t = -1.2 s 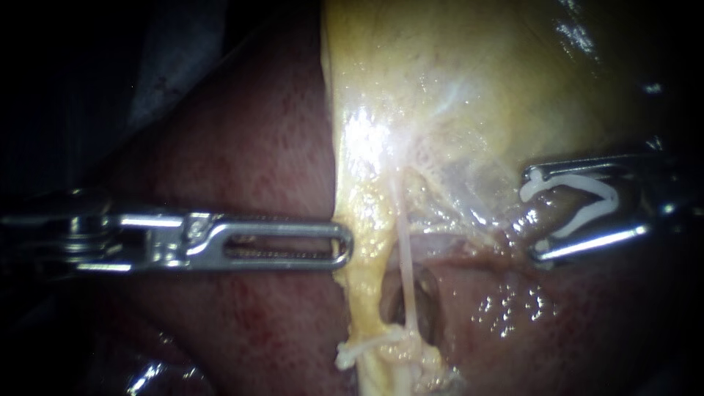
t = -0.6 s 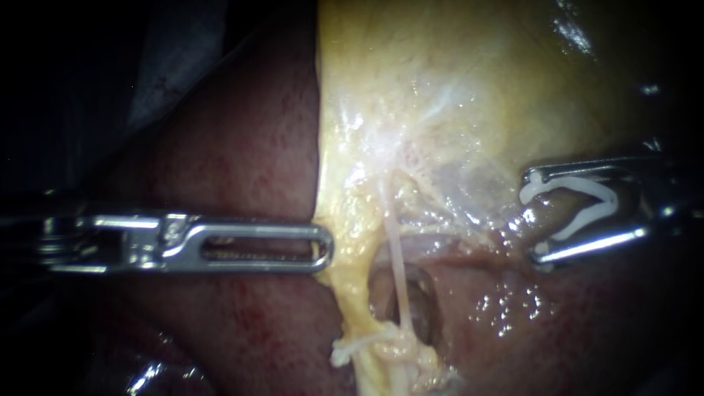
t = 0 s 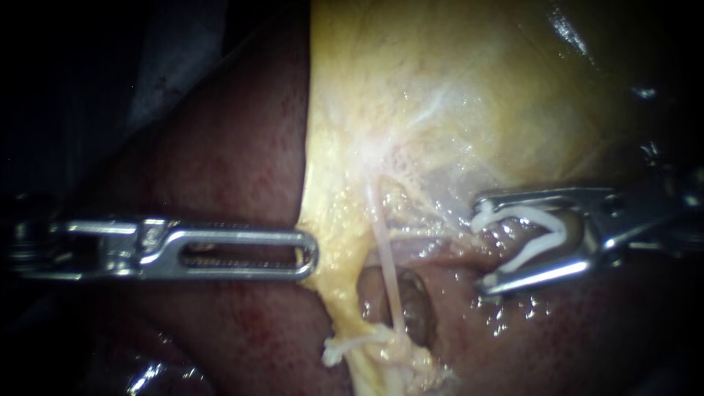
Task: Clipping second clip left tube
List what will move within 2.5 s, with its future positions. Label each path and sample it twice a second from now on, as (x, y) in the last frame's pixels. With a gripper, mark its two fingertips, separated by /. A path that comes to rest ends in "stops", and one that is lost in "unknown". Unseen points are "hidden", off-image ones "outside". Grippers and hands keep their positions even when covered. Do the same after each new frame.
white surgical clip: (520, 236) (433, 298) (399, 309) (371, 321) (345, 332) (336, 328)
right gripper: (476, 204)/(481, 289) (395, 268)/(393, 345) (366, 277)/(359, 349) (339, 291)/(332, 359) (314, 309)/(307, 365) (305, 322)/(298, 342)

